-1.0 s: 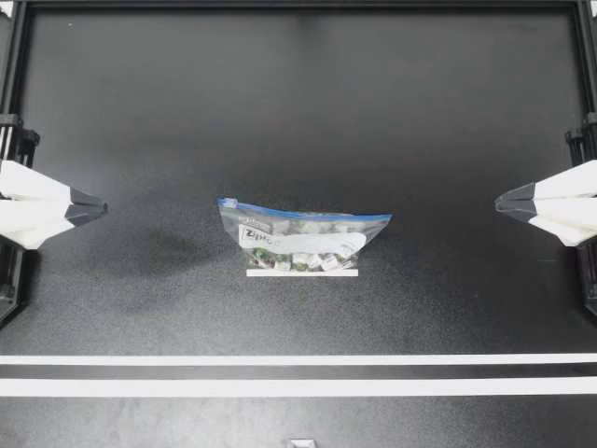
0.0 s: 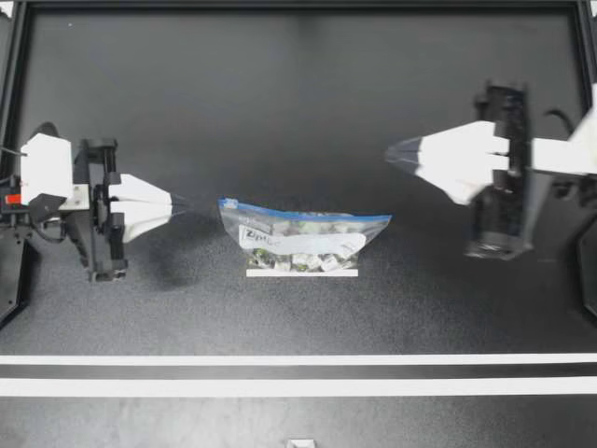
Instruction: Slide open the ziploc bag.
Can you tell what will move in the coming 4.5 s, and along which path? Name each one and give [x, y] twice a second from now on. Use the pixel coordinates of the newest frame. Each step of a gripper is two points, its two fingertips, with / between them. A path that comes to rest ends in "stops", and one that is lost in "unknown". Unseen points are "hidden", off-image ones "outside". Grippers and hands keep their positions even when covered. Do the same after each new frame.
robot's left gripper: [174, 197]/[175, 200] [188, 178]/[195, 212] [208, 181]/[216, 212] [212, 195]/[215, 210] [214, 203]/[214, 203] [214, 203]/[214, 203] [214, 205]/[214, 205] [211, 205]/[211, 205] [204, 208]/[204, 208] [203, 209]/[203, 209]
robot's right gripper: [410, 156]/[410, 156] [305, 167]/[308, 137] [237, 186]/[243, 146] [228, 213]/[232, 174] [237, 230]/[241, 186] [239, 230]/[242, 197] [253, 221]/[253, 217] [281, 219]/[281, 215] [329, 219]/[329, 215] [372, 219]/[372, 215]

